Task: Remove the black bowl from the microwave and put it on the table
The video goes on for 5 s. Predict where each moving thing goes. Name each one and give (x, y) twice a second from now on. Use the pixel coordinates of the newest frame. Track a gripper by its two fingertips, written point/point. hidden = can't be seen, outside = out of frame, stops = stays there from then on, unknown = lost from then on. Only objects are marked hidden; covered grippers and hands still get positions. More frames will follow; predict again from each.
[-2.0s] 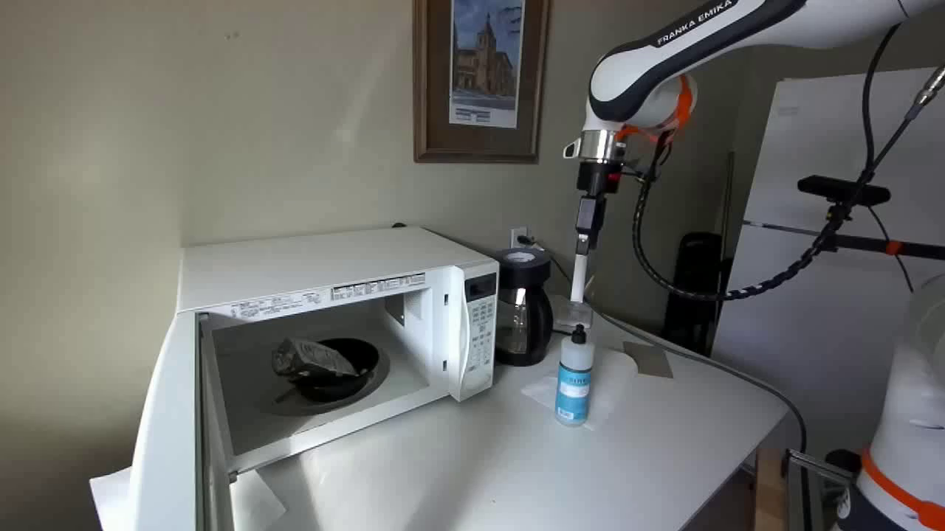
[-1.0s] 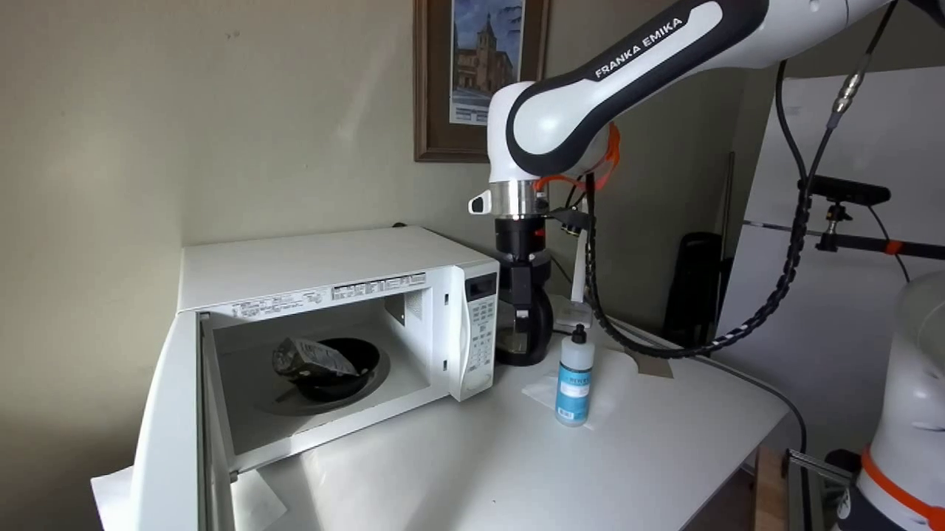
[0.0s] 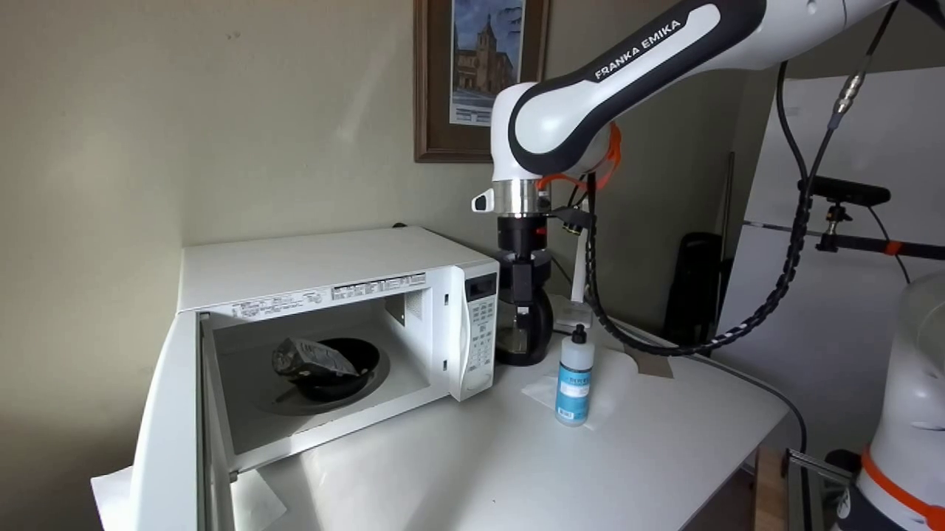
gripper: (525, 311)/(525, 328) (505, 357)/(517, 379) (484, 387)/(509, 414) (469, 378)/(491, 412) (436, 382)/(458, 426) (431, 384)/(455, 426) (399, 360)/(429, 398) (373, 359)/(406, 391) (372, 357)/(393, 380) (362, 363)/(375, 378) (352, 369)/(361, 380)

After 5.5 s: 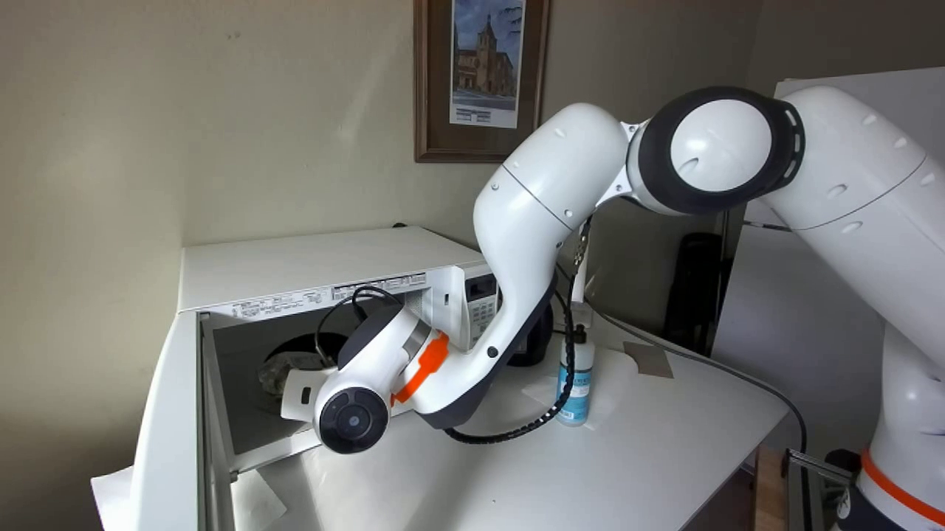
black bowl: (310, 364) (345, 380) (380, 396) hidden hidden hidden hidden hidden hidden hidden hidden
silver foil packet: (295, 373) (325, 384) (355, 394) (450, 406) hidden hidden hidden hidden hidden hidden hidden
gripper: (345, 377)/(348, 380) (337, 385)/(339, 388) (399, 412)/(401, 415) (522, 440)/(525, 445) (614, 466)/(617, 472) (635, 471)/(637, 477) (688, 485)/(690, 491) (665, 460)/(665, 466) (665, 458)/(665, 463) (658, 444)/(658, 449) (636, 438)/(636, 443)

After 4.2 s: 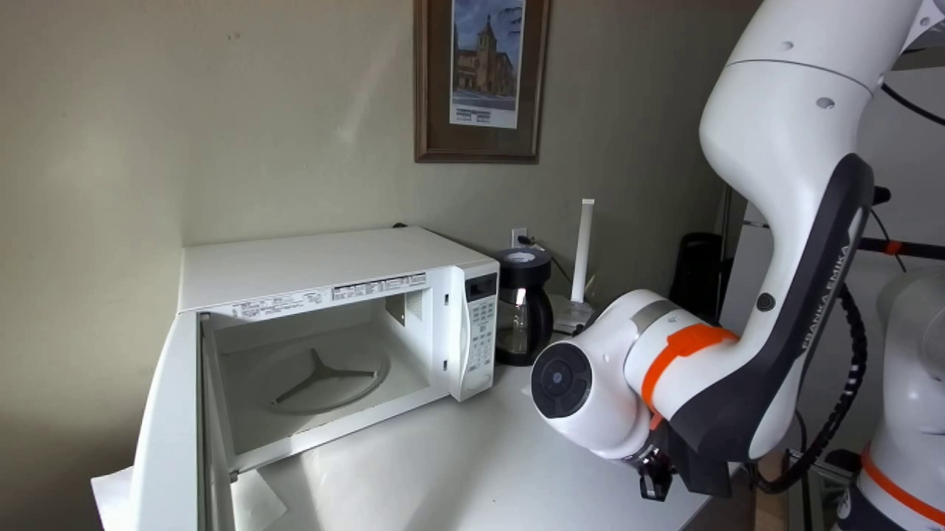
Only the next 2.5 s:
gripper: (667, 456)/(668, 461) (646, 439)/(647, 444) (632, 437)/(632, 441) (630, 441)/(630, 446) (680, 434)/(680, 439) (664, 409)/(664, 413)

